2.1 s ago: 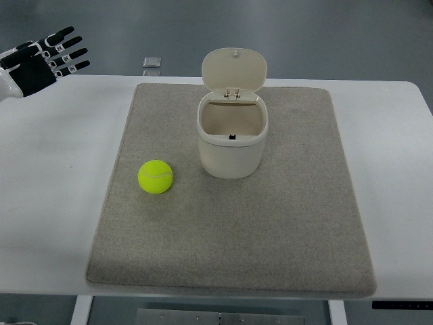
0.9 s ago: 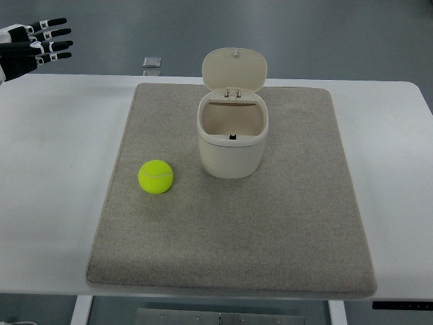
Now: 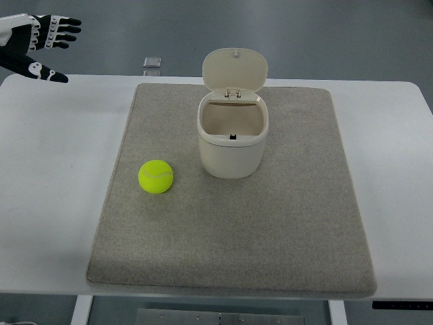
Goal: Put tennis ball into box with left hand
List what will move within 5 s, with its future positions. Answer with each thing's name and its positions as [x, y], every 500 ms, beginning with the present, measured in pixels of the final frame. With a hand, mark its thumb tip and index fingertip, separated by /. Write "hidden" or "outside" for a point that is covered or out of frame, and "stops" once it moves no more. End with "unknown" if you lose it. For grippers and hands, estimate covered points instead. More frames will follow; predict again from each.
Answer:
yellow tennis ball: [156, 177] [156, 177] [156, 177] [156, 177] [156, 177] [149, 162] [141, 145] [161, 115] [202, 103] [220, 108] [225, 117]
black and white robot hand: [67, 81]/[80, 22] [95, 148]/[133, 93] [116, 180]/[164, 140] [132, 191]/[181, 157] [134, 195]/[181, 168] [132, 180]/[172, 158] [130, 161]/[163, 143] [150, 130]/[185, 112] [188, 117]/[226, 102] [206, 122]/[244, 108] [204, 126]/[248, 112]

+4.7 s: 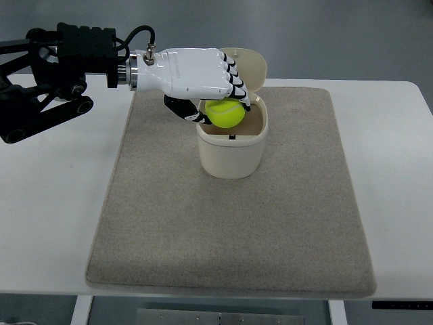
yellow tennis ball: [225, 110] [225, 122] [224, 133] stops
black and white robot hand: [210, 123]/[249, 110] [200, 128]/[247, 113] [178, 130]/[231, 111] [132, 117]/[179, 78] [121, 86]/[147, 20] [104, 72]/[114, 19] [86, 57]/[80, 19] [73, 38]/[74, 20] [85, 41]/[101, 19] [90, 33]/[115, 8] [89, 40]/[114, 16]

